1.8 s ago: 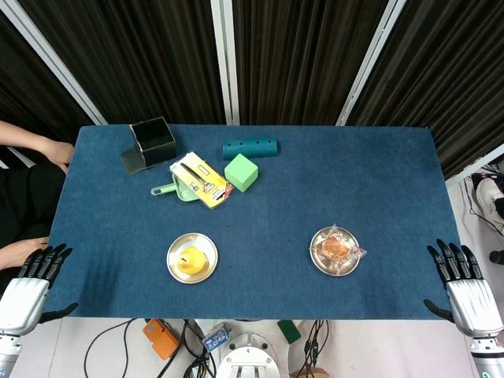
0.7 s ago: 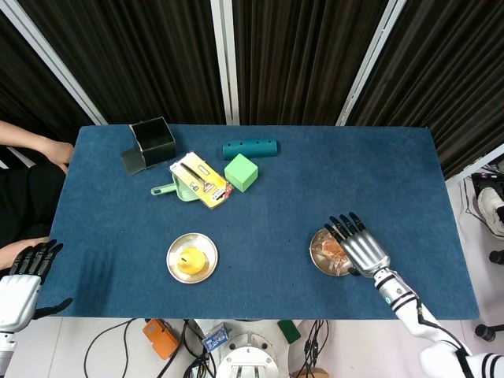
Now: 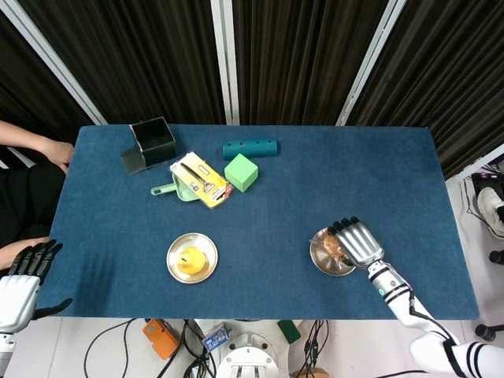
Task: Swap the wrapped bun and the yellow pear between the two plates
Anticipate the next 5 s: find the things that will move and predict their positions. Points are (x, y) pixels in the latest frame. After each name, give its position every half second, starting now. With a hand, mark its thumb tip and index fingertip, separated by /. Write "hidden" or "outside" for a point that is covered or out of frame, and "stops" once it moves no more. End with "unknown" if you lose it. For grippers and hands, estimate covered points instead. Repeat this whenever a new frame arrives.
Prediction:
wrapped bun: (335, 246) (283, 224) (271, 222) (261, 220) stops
yellow pear: (191, 261) (191, 261) (191, 261) (191, 261) (191, 261) (191, 261) (195, 259) (229, 262) (272, 271) (278, 270) (278, 270)
left robot hand: (72, 299)/(62, 244) (73, 299)/(64, 244) (86, 303)/(83, 248) (109, 306)/(113, 249) (167, 299)/(182, 244) (195, 282)/(207, 238) (195, 275)/(203, 243) (227, 280)/(238, 248) (267, 291)/(286, 254) (276, 284)/(295, 239) (268, 247)/(280, 200)
right robot hand: (343, 260)/(328, 230) (291, 239)/(275, 208) (290, 248)/(272, 207) (310, 261)/(295, 212) (397, 289)/(400, 235) (403, 293)/(406, 238) (404, 292)/(409, 237) (405, 290)/(411, 235) (408, 288)/(414, 232) stops

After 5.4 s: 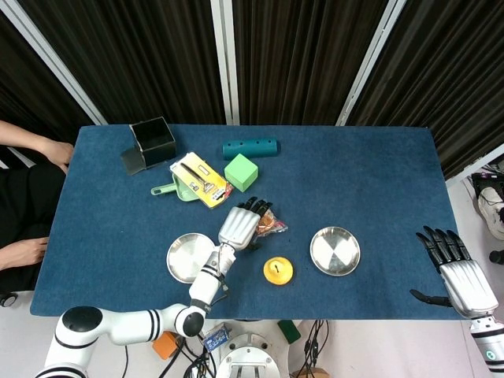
wrapped bun: (261, 220) (260, 222) (238, 227) (193, 250) (187, 255) stops
yellow pear: (278, 270) (278, 270) (278, 270) (278, 270) (278, 270) (278, 270) (278, 270) (280, 264) (310, 249) (333, 242) (339, 243)
left robot hand: (259, 247)/(272, 204) (255, 240)/(265, 207) (234, 244)/(243, 211) (190, 265)/(199, 233) (187, 275)/(202, 233) (142, 280)/(149, 231) (121, 281)/(123, 230) (114, 280)/(114, 229) (112, 279)/(113, 228) (111, 278)/(110, 227) (109, 278)/(106, 227)
right robot hand: (410, 291)/(417, 233) (412, 290)/(419, 233) (412, 290)/(418, 234) (406, 292)/(411, 235) (397, 292)/(398, 236) (342, 290)/(326, 239) (296, 288)/(274, 241) (282, 281)/(263, 245) (310, 265)/(298, 235) (334, 262)/(323, 225) (344, 272)/(332, 222)

